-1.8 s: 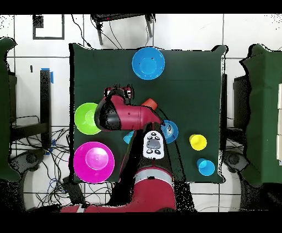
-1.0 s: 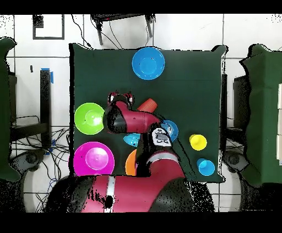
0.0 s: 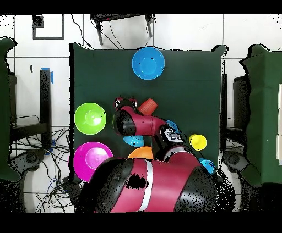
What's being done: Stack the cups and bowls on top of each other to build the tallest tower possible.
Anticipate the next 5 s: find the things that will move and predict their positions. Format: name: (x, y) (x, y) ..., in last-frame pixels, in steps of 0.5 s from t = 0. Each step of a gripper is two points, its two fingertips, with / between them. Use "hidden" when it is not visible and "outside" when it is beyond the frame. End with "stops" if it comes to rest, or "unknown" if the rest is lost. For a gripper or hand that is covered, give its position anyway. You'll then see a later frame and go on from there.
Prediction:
gripper: (122, 94)/(130, 95) (121, 96)/(129, 97) (121, 101)/(129, 102) (125, 99)/(133, 101) (128, 100)/(136, 102) (130, 103)/(137, 105) (131, 107)/(138, 109) (132, 109)/(139, 111) (136, 112)/(143, 114) (138, 114)/(146, 116) (137, 114)/(145, 116)

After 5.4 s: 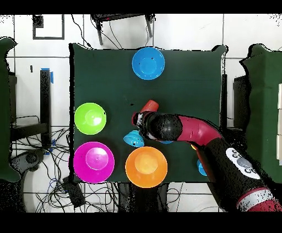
gripper: (136, 116)/(144, 118) (142, 118)/(150, 120) (149, 121)/(156, 124) (148, 125)/(155, 127) (147, 125)/(154, 128) (144, 128)/(151, 131) (146, 130)/(153, 132) (151, 129)/(158, 132) (141, 128)/(149, 129) (136, 127)/(144, 129) (136, 118)/(144, 119)

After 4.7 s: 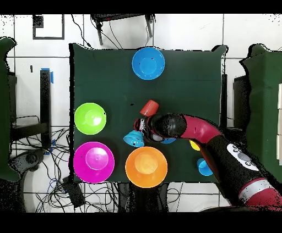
gripper: (137, 125)/(144, 127) (135, 116)/(144, 116) (138, 110)/(148, 111) (144, 104)/(153, 105) (157, 103)/(166, 105) (172, 102)/(181, 105) (185, 104)/(194, 107) (189, 112)/(198, 115) (183, 112)/(192, 114) (173, 109)/(182, 111) (169, 106)/(178, 108)

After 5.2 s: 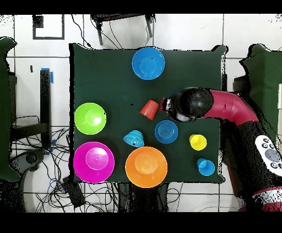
gripper: (166, 106)/(175, 108) (161, 110)/(169, 112) (157, 113)/(165, 114) (155, 111)/(163, 112) (153, 110)/(161, 112) (155, 110)/(158, 110) (157, 109)/(157, 109) (157, 109)/(158, 109) (153, 109)/(161, 110) stops

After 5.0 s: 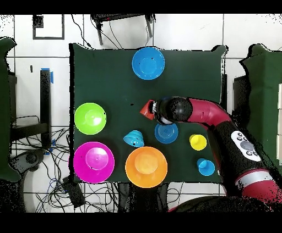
gripper: (152, 107)/(160, 108) (151, 109)/(159, 110) (148, 105)/(156, 106) (148, 99)/(157, 100) (154, 94)/(163, 95) (163, 101)/(172, 103) (159, 107)/(168, 109) (152, 104)/(161, 105) (142, 105)/(151, 105) (142, 107)/(150, 108) (143, 108)/(151, 109)

